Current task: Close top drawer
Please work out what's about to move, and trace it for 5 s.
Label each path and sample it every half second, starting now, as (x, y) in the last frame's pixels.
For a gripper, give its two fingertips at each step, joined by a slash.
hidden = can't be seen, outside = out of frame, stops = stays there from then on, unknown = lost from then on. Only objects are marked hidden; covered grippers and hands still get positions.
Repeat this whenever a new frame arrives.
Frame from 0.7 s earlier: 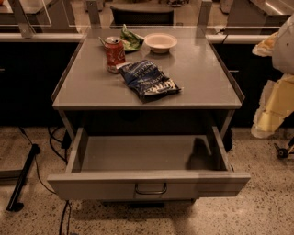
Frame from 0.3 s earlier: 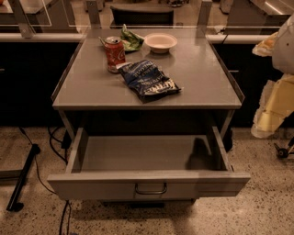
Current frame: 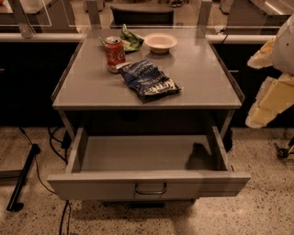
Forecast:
robot gripper with yellow fingers: (250, 124)/(249, 64) (244, 107)/(243, 88) (235, 111)/(235, 105) (226, 125)/(226, 120) (224, 138)/(224, 133) (227, 153)/(227, 148) (232, 177)/(232, 171) (227, 194)/(227, 188) (226, 200)/(225, 195) (224, 200)/(223, 194) (218, 196)/(218, 189)

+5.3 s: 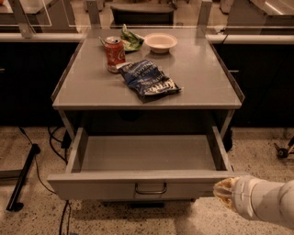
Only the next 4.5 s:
grey drawer with metal handle: (149, 163) (149, 163) (149, 162) (149, 160) (148, 154) (148, 146) (148, 136) (148, 129) stops
robot gripper with yellow fingers: (215, 193)/(215, 186) (212, 190)/(213, 184) (210, 188)/(211, 182) (206, 183)/(207, 178) (199, 176)/(201, 170) (194, 166)/(196, 161) (191, 154)/(192, 149) (189, 145)/(191, 139) (189, 143)/(190, 138) (191, 153)/(192, 148)

